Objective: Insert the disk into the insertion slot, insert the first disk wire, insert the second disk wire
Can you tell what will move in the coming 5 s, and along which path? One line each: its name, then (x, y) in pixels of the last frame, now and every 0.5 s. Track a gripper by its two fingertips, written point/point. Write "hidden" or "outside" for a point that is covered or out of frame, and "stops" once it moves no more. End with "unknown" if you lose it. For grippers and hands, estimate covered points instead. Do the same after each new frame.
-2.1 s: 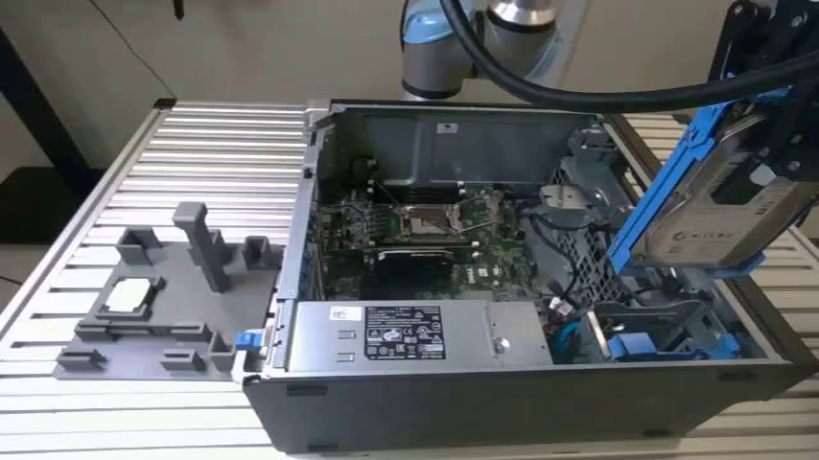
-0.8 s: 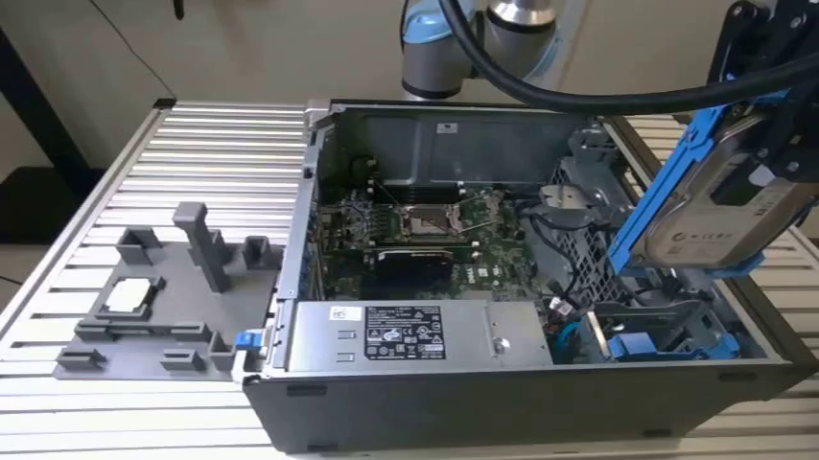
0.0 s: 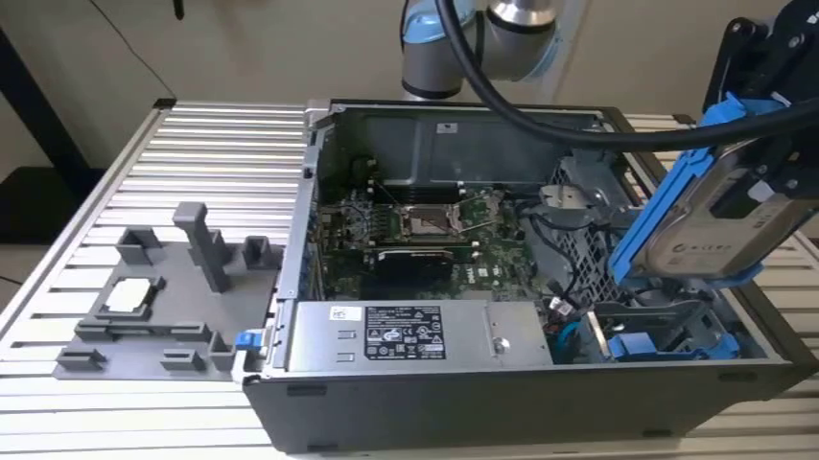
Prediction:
hard disk in blue caddy: (715, 201) (713, 212) (710, 224) (707, 235) (702, 243) (697, 252) (692, 258) (688, 261) (686, 265) (682, 268) (679, 275)
gripper: (705, 190)/(725, 212) (709, 202)/(729, 225) (710, 215)/(730, 239) (706, 226)/(726, 250) (701, 234)/(719, 258) (693, 242)/(712, 266) (687, 248)/(705, 272) (687, 250)/(704, 274) (684, 251)/(701, 275) (680, 253)/(697, 277) (679, 262)/(694, 286)

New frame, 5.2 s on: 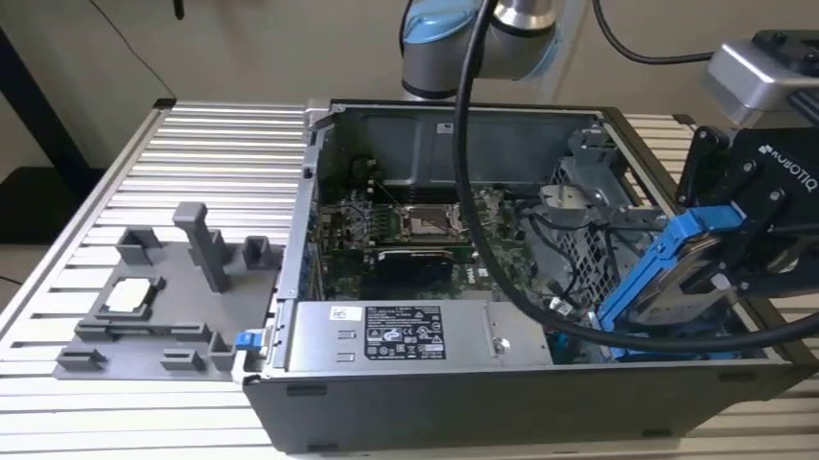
hard disk in blue caddy: (678, 277) (679, 274) (680, 272) (682, 273) (684, 275) (684, 277) (680, 282) (674, 289) (671, 293) (665, 301) (645, 328)
gripper: (679, 265)/(695, 289) (680, 261)/(696, 285) (677, 258)/(693, 283) (680, 260)/(696, 284) (684, 261)/(700, 286) (685, 260)/(701, 284) (680, 266)/(695, 291) (674, 273)/(689, 297) (669, 280)/(684, 304) stops

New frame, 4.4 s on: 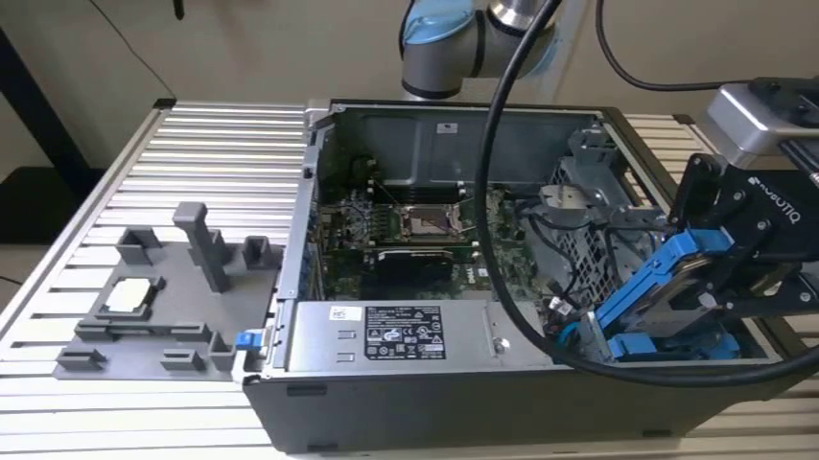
hard disk in blue caddy: (669, 295) (649, 322) (636, 340) stops
gripper: (669, 280)/(683, 304) (668, 279)/(684, 305) (665, 273)/(689, 312) (671, 266)/(695, 305) (681, 252)/(707, 292) (682, 239)/(705, 279) (679, 226)/(700, 265) stops

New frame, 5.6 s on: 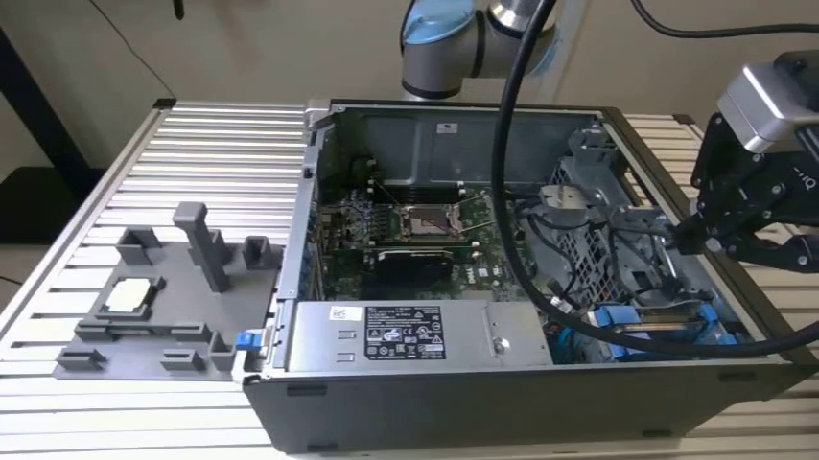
gripper: (683, 233)/(692, 250) (684, 235)/(689, 245) (684, 235)/(689, 244) (684, 234)/(688, 244) (687, 245)/(692, 255) (690, 257)/(695, 266) (691, 266)/(697, 275) (689, 273)/(695, 282) (692, 279)/(699, 288) stops

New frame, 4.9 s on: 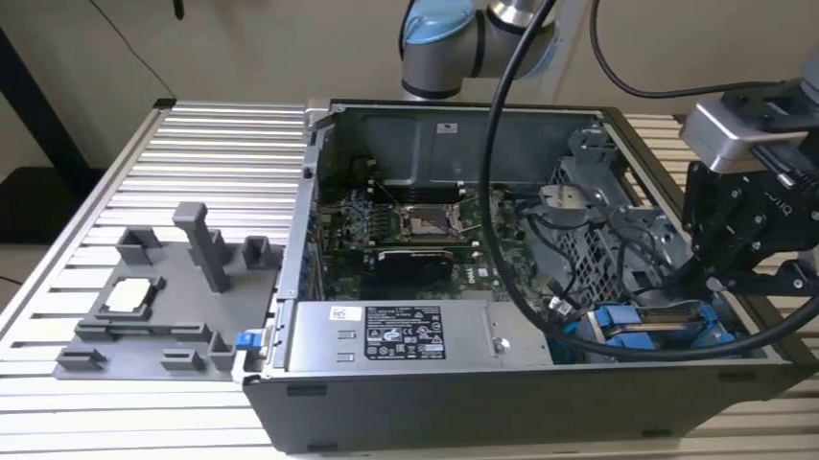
gripper: (689, 283)/(695, 291) (691, 289)/(697, 297) (689, 286)/(695, 294) (690, 286)/(696, 294) (690, 287)/(696, 295) (687, 290)/(693, 298) (686, 296)/(691, 304) stops

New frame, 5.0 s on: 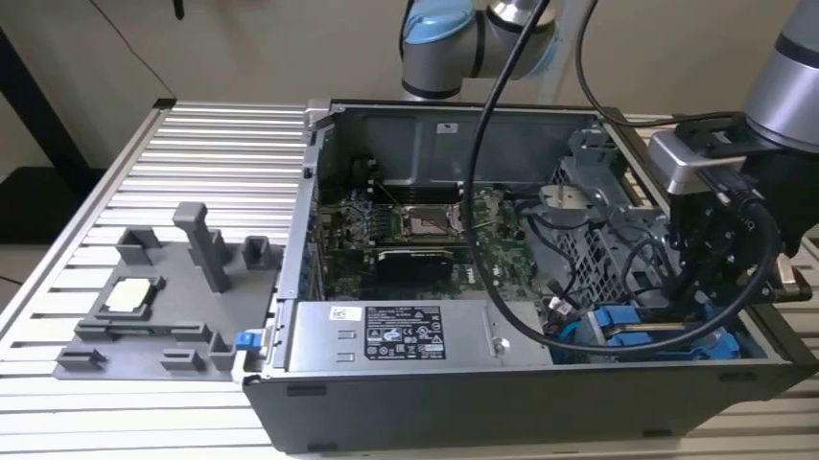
gripper: (683, 299)/(688, 307) (680, 303)/(685, 311) (677, 305)/(683, 313) (675, 302)/(684, 316) (678, 299)/(687, 313) (690, 285)/(700, 299) (704, 270)/(715, 284) stops

